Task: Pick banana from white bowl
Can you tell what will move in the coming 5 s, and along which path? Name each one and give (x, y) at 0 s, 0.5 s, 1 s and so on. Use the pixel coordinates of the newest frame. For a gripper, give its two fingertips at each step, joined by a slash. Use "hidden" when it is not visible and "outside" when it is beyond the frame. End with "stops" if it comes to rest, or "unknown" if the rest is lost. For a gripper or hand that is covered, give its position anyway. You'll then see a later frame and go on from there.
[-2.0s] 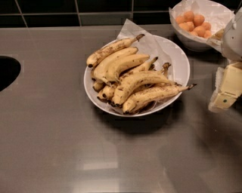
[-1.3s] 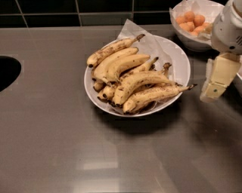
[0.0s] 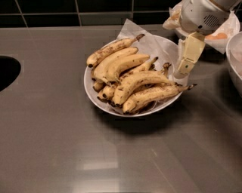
robot gripper: (165, 26)/(177, 77) (157, 37)/(166, 74) (151, 42)/(157, 72) (143, 45)/(151, 75) (140, 49)/(149, 78) (140, 54)/(147, 81) (139, 59)/(146, 83) (139, 58)/(147, 82) (138, 59)/(146, 82) (136, 62)/(144, 83) (135, 63)/(143, 84)

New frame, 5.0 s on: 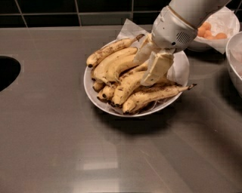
curved yellow banana: (141, 82) (141, 82) (141, 82) (140, 81) (139, 81) (138, 80) (137, 77) (140, 77) (145, 77) (148, 77) (147, 75)
robot gripper: (135, 63)/(143, 84) (134, 65)/(142, 85) (134, 67)/(141, 86) (134, 72)/(140, 84) (134, 72)/(140, 83) (134, 70)/(139, 82) (133, 65)/(138, 78) (138, 64)/(142, 77) (143, 65)/(147, 77) (145, 63)/(149, 77) (144, 60)/(148, 74)

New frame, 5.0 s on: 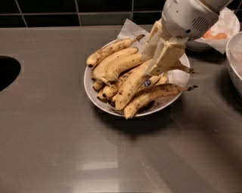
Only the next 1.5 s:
curved yellow banana: (147, 75) (147, 73) (146, 71) (145, 70)
robot gripper: (144, 60)/(148, 74) (143, 57)/(147, 72) (141, 55)/(146, 70) (140, 54)/(145, 69)

